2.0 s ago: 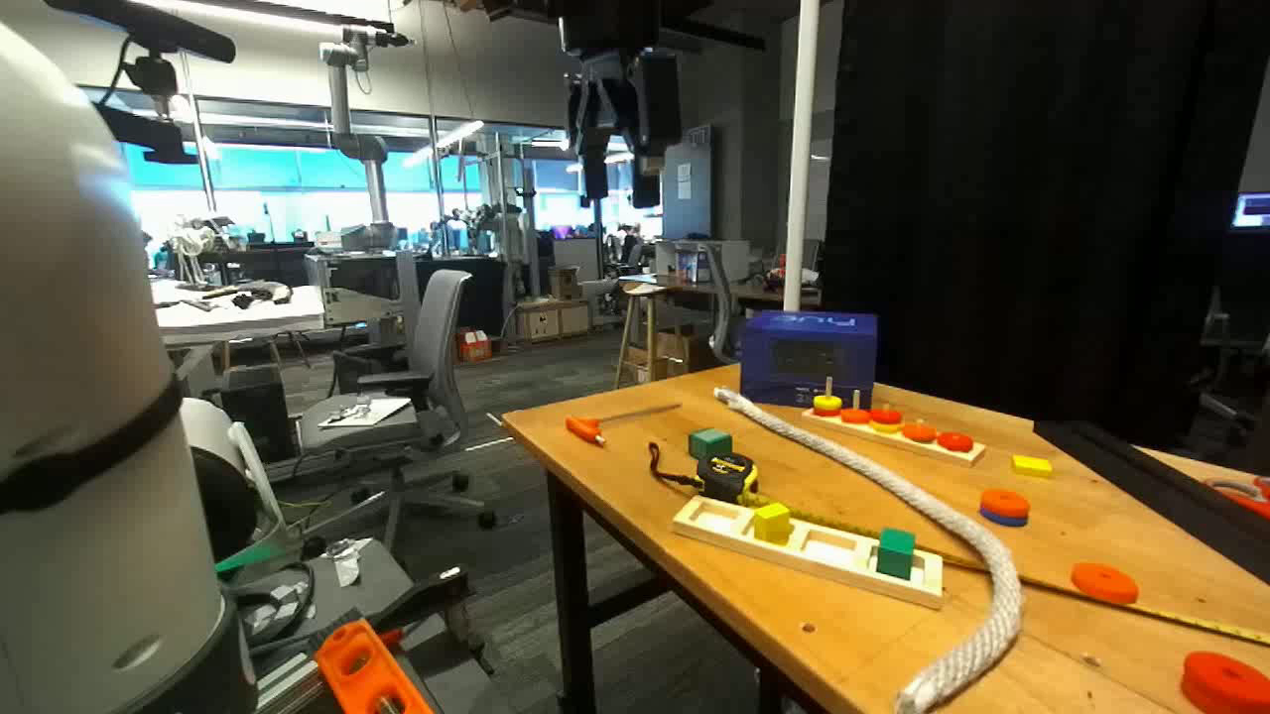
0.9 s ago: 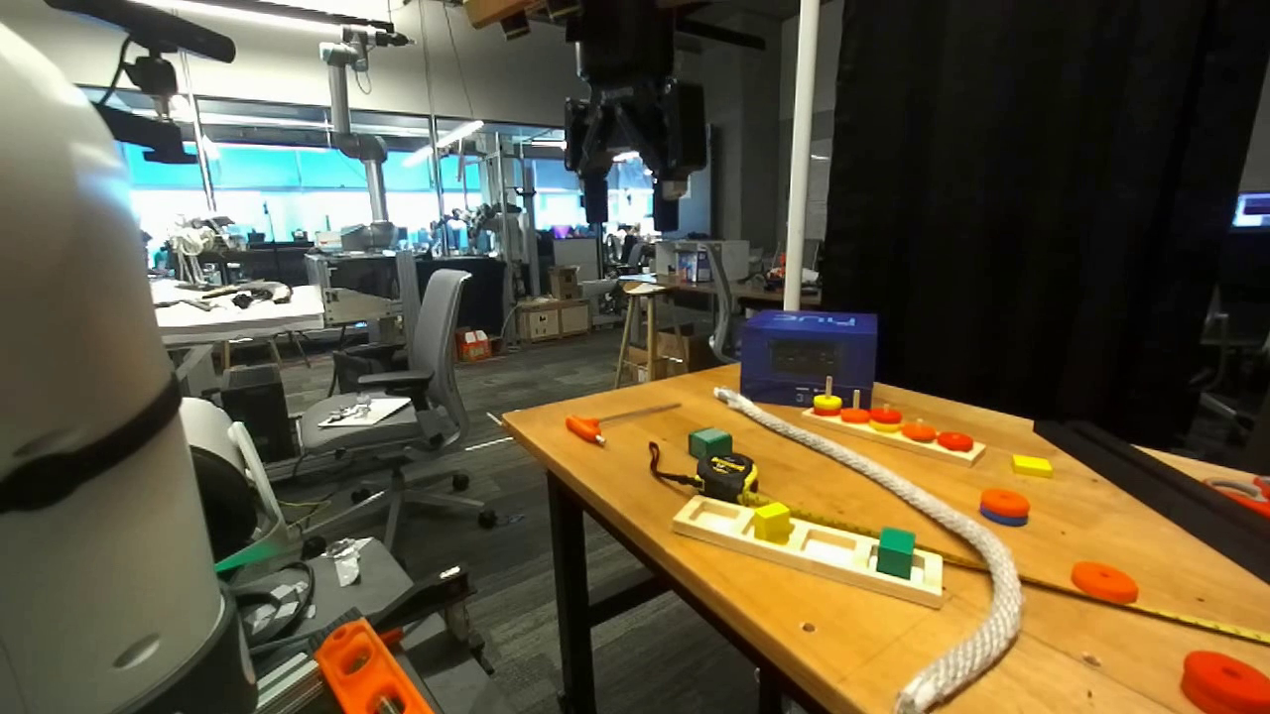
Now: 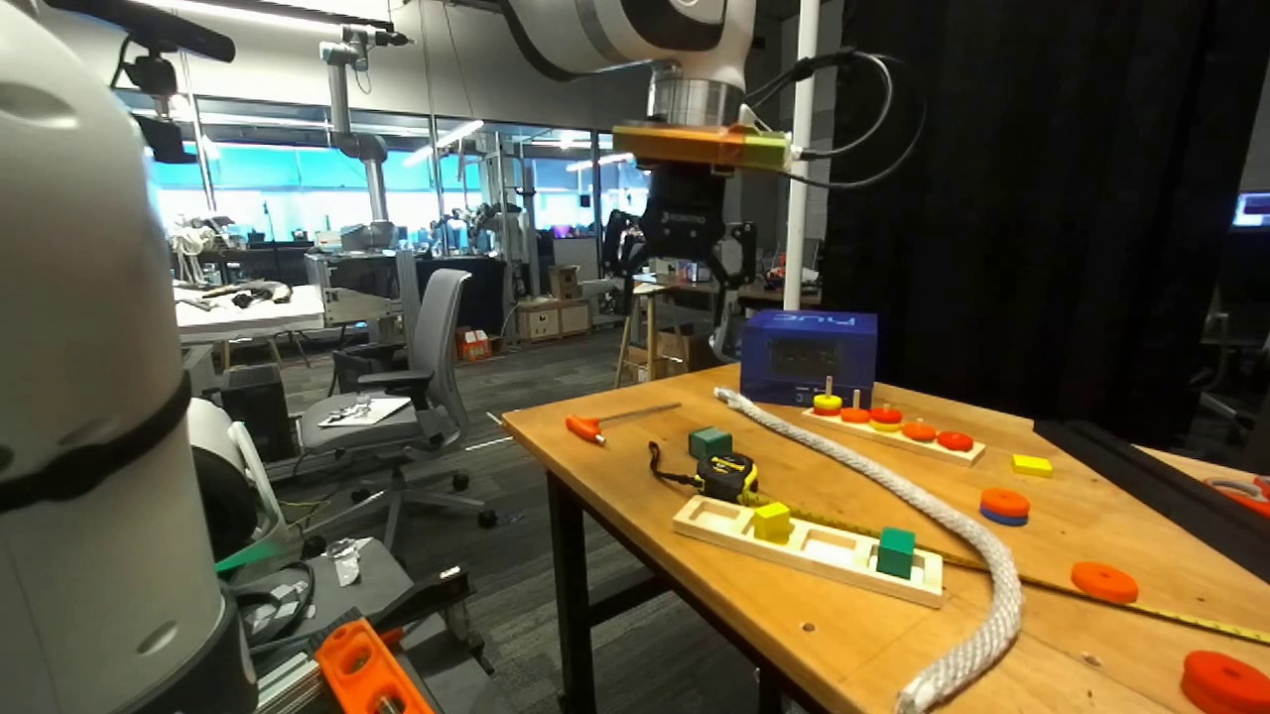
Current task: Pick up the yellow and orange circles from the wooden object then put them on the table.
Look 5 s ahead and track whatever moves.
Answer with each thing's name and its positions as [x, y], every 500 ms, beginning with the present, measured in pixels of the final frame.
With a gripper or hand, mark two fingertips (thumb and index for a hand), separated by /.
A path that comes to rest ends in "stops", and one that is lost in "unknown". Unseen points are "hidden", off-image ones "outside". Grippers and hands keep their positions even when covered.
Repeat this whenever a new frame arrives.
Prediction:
orange disc: [885, 416] [885, 416] [885, 416] [885, 416] [885, 416] [885, 416] [885, 416] [885, 416] [885, 416] [886, 409] [888, 382]
yellow disc: [885, 426] [885, 426] [885, 426] [885, 426] [885, 426] [885, 426] [885, 426] [885, 426] [885, 426] [886, 419] [888, 392]
operator's hand: outside outside [159, 284]/[151, 296] [175, 292]/[163, 307] [190, 300]/[175, 318] [196, 301]/[179, 320] [200, 301]/[182, 321] [200, 301]/[182, 321] [194, 299]/[177, 319] [181, 280]/[166, 297] [161, 269]/[147, 285]
gripper: [715, 323]/[631, 314] [762, 334]/[691, 332] [818, 330]/[764, 339] [881, 354]/[835, 372] [902, 390]/[860, 409] [899, 406]/[859, 423] [898, 404]/[859, 420] [900, 412]/[861, 427] [893, 422]/[874, 430] [894, 419]/[878, 426] [895, 391]/[879, 398]

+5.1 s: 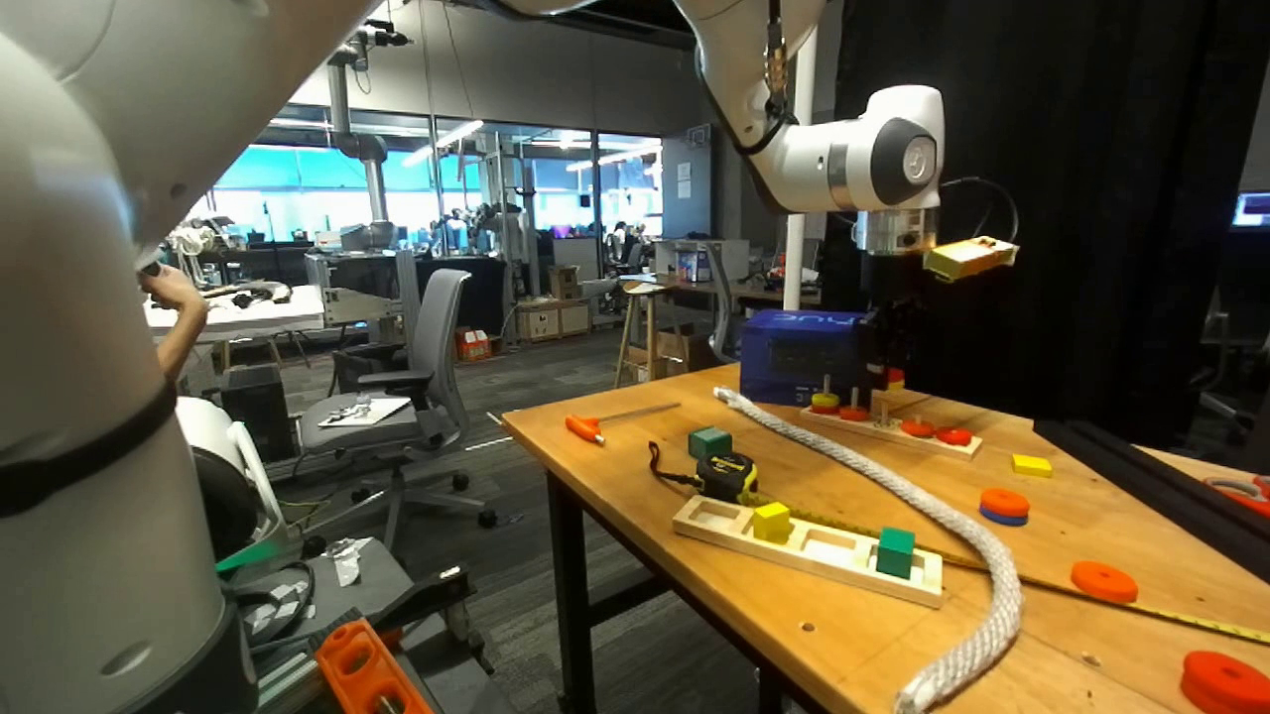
orange disc: [889, 373] [915, 349] [945, 356] [940, 391] [919, 419] [904, 439] [890, 458] [882, 469] [874, 480] stops
yellow disc: [889, 383] [915, 359] [944, 368] [938, 403] [915, 431] [901, 451] [888, 470] [882, 482] [876, 493] stops
operator's hand: [155, 268]/[141, 284] [143, 277]/[131, 291] [139, 298]/[126, 312] [130, 314]/[118, 328] [127, 327]/[115, 341] outside outside outside outside outside outside
gripper: [897, 381]/[882, 388] [925, 356]/[906, 363] [958, 365]/[934, 369] [954, 403]/[927, 404] [929, 430]/[900, 429] [909, 451]/[880, 448] [902, 471]/[872, 466] [896, 485]/[865, 479] [905, 485]/[844, 472] [908, 432]/[837, 420] [889, 273]/[804, 267]

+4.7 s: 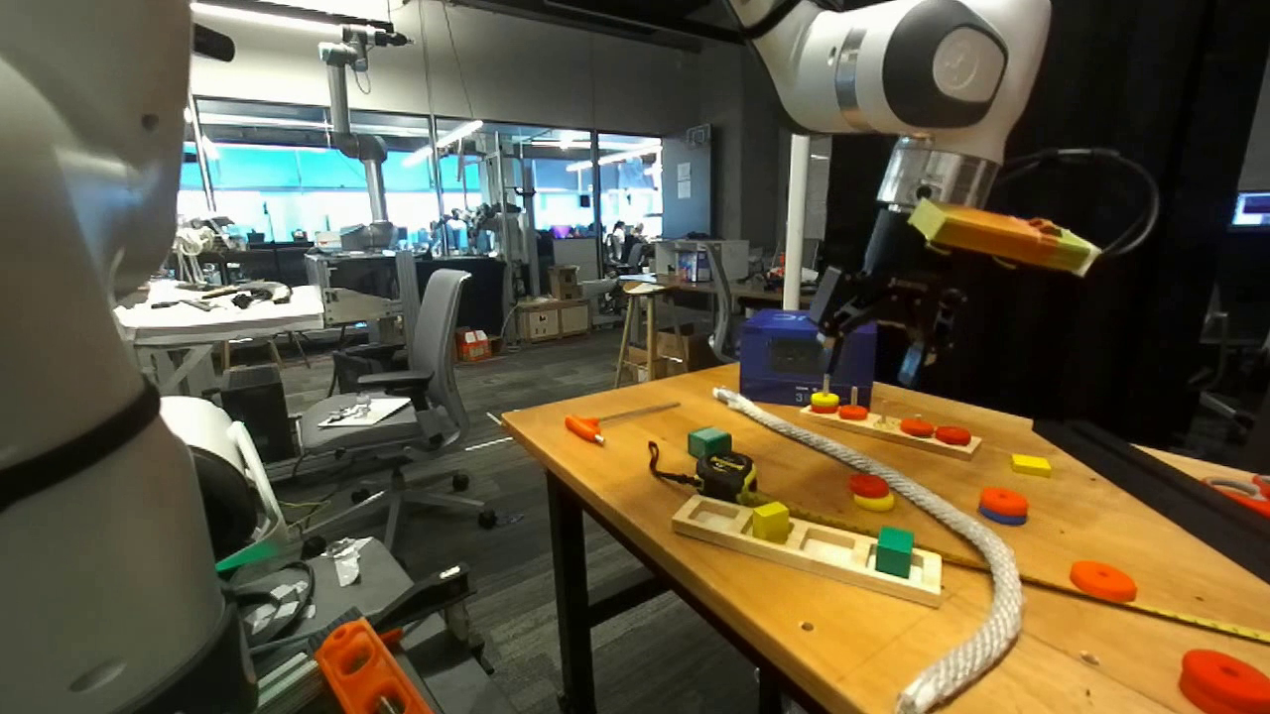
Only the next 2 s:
gripper: [905, 386]/[830, 376] [882, 214]/[793, 213] outside/[778, 34] outside outside

